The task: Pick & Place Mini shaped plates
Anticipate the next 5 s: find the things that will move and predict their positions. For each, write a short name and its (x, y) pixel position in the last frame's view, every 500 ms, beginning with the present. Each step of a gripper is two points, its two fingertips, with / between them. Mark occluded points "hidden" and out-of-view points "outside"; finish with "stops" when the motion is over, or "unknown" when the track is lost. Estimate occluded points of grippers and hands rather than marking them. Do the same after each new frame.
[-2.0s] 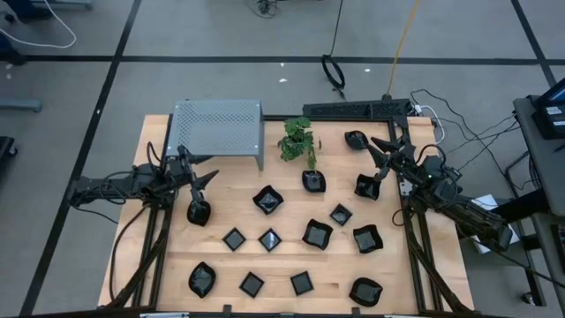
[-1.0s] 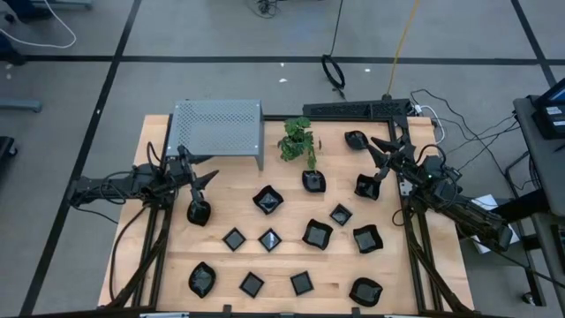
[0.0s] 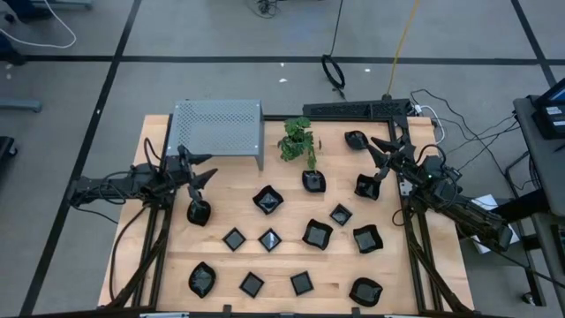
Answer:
robot's left gripper: (214, 156)/(217, 170) (213, 155)/(216, 167) (210, 152)/(212, 164) (217, 156)/(219, 168) (228, 181)/(232, 192) (214, 208)/(222, 217) (202, 214)/(213, 222) (201, 213)/(209, 218) (205, 216)/(206, 217) (235, 216)/(235, 217) (247, 164)/(247, 164)

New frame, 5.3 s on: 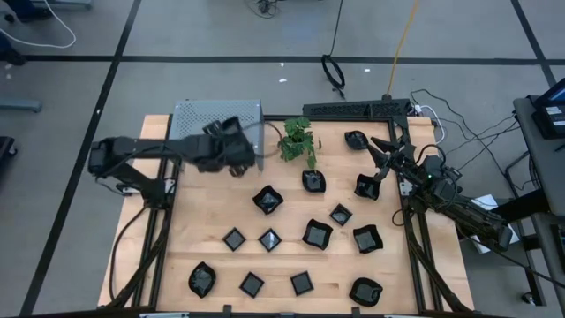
black leaf-shaped mini plate: (215, 133) hidden hidden hidden (185, 125) stops
black wavy-edged mini plate: (268, 200) (268, 200) (268, 200) (268, 200) (268, 200) (268, 200) (269, 199) (271, 193) (256, 153) (223, 113) (217, 114)
robot's left gripper: (231, 140)/(231, 140) (195, 133)/(195, 134) (190, 133)/(190, 133) (194, 128)/(201, 135) (237, 160)/(242, 170) (260, 205)/(257, 215) (266, 202)/(262, 210) (269, 207)/(269, 207) (263, 154)/(263, 155) (225, 125)/(226, 125) (219, 126)/(221, 129)

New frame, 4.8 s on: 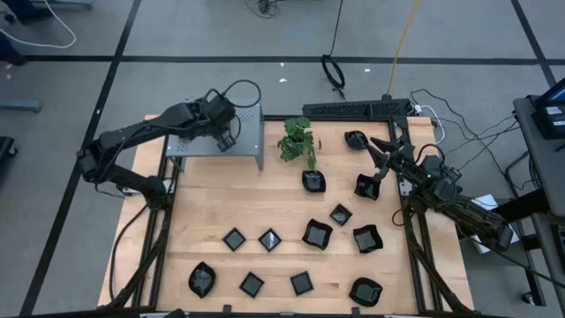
robot's left gripper: (222, 124)/(223, 125) (219, 126)/(223, 133) (235, 144)/(241, 154) (246, 206)/(251, 217) (239, 230)/(244, 240) (234, 239)/(239, 250) (228, 242)/(232, 253) (217, 252)/(221, 263) (219, 251)/(223, 262) (222, 253)/(223, 255) (228, 252)/(228, 252)

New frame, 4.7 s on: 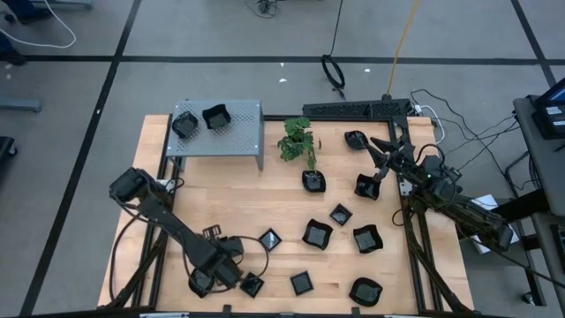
black square mini plate: (234, 246) (241, 225) (247, 172) (247, 130) (247, 121) stops
robot's left gripper: (224, 253)/(224, 254) (236, 242)/(236, 242) (254, 172)/(254, 172) (249, 133)/(249, 133) (251, 127)/(251, 128) (251, 126)/(252, 131) (257, 161)/(260, 169) (246, 231)/(245, 241) (218, 240)/(225, 246) (212, 277)/(221, 280) (205, 282)/(214, 285)

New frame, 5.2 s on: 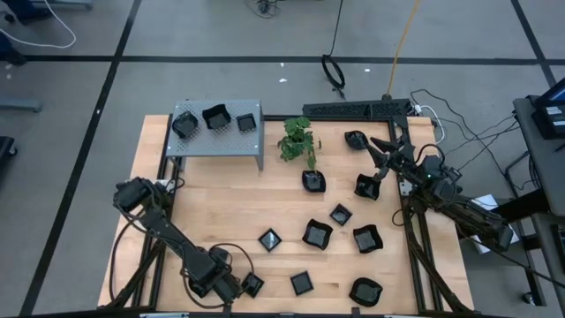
black leaf-shaped mini plate: (202, 279) (202, 274) (220, 213) (210, 145) (184, 117) hidden hidden (183, 123) stops
robot's left gripper: (203, 280)/(211, 283) (212, 277)/(213, 277) (228, 225)/(228, 225) (217, 142)/(217, 142) (191, 122)/(191, 123) (190, 124)/(190, 124) (187, 122)/(192, 124) (205, 131)/(212, 135) (242, 172)/(246, 178) (254, 215)/(253, 222) (267, 243)/(263, 249)

